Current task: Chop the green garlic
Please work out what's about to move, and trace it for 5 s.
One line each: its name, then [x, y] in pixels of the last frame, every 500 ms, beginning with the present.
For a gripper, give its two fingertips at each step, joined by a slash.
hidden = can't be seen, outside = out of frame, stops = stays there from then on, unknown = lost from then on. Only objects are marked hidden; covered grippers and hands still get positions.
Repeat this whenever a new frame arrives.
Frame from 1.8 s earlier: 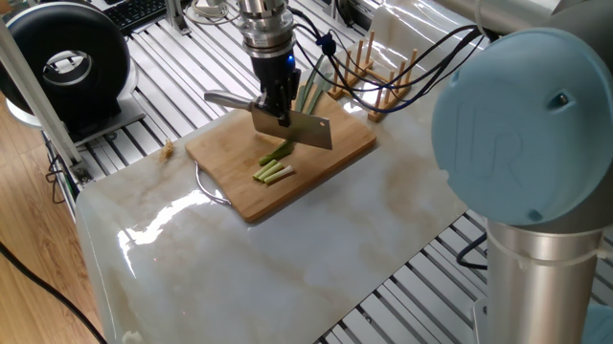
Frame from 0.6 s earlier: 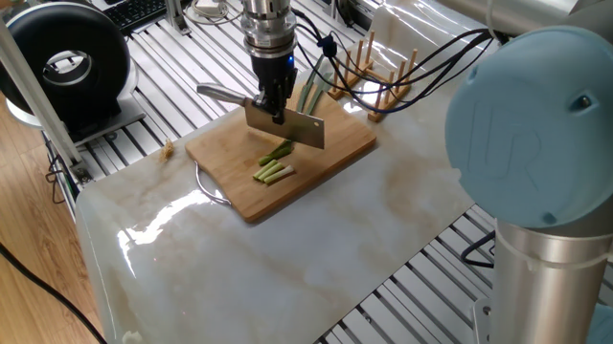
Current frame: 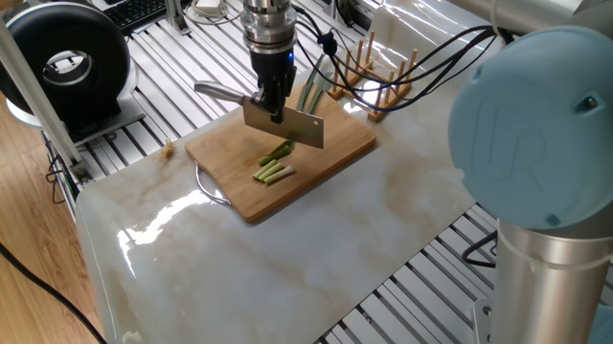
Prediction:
steel cleaver: [270, 117] [273, 120] [277, 122] [276, 122] [277, 119] [281, 120] [283, 120] [280, 121] stops

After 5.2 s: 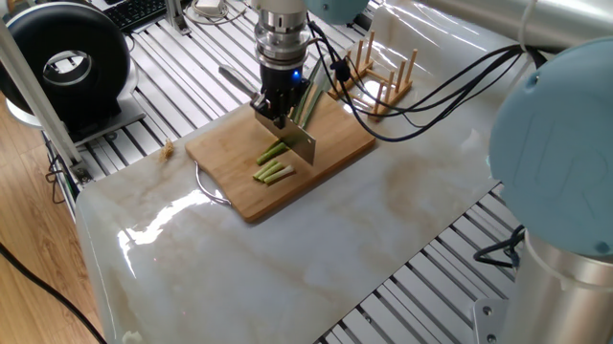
steel cleaver: [276, 123] [277, 126] [278, 127] [274, 128] [270, 130] [270, 129] [274, 126] [276, 126] [273, 124] [265, 127] [259, 131]
dark green garlic segments: [273, 152] [274, 153] [274, 153] [271, 156] [269, 156] [269, 156] [269, 156] [269, 156] [269, 156] [264, 160] [258, 165]
gripper: [279, 125]/[280, 125] [279, 128]/[280, 127] [283, 132]/[283, 132] [278, 131]/[279, 130] [272, 132]/[272, 132] [270, 128]/[270, 127] [277, 126]/[278, 125] [281, 128]/[282, 128] [277, 127]/[277, 127] [270, 129]/[271, 128] [262, 133]/[263, 133]

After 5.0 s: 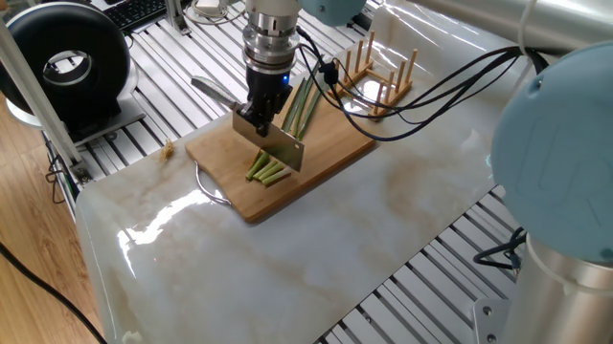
steel cleaver: [259, 131] [256, 130] [256, 122] [256, 114] [257, 107] [263, 100] [270, 93] [275, 87] [275, 90] stops
gripper: [262, 133]/[263, 133] [260, 132]/[260, 132] [255, 126]/[255, 126] [250, 120]/[251, 119] [262, 111]/[262, 110] [274, 100]/[274, 99] [282, 95]/[282, 95] stops

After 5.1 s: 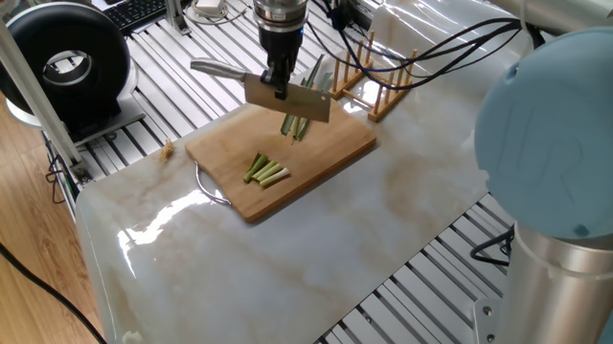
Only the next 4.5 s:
steel cleaver: [273, 92] [278, 85] [283, 78] [284, 77] [283, 80] [283, 82] [283, 84] [282, 86] stops
gripper: [280, 97]/[281, 97] [281, 102]/[281, 102] [288, 88]/[289, 88] [290, 81]/[290, 80] [289, 85]/[289, 85] [289, 87]/[289, 87] [289, 89]/[289, 89] [289, 90]/[289, 89] [288, 94]/[288, 93] [287, 95]/[287, 95]

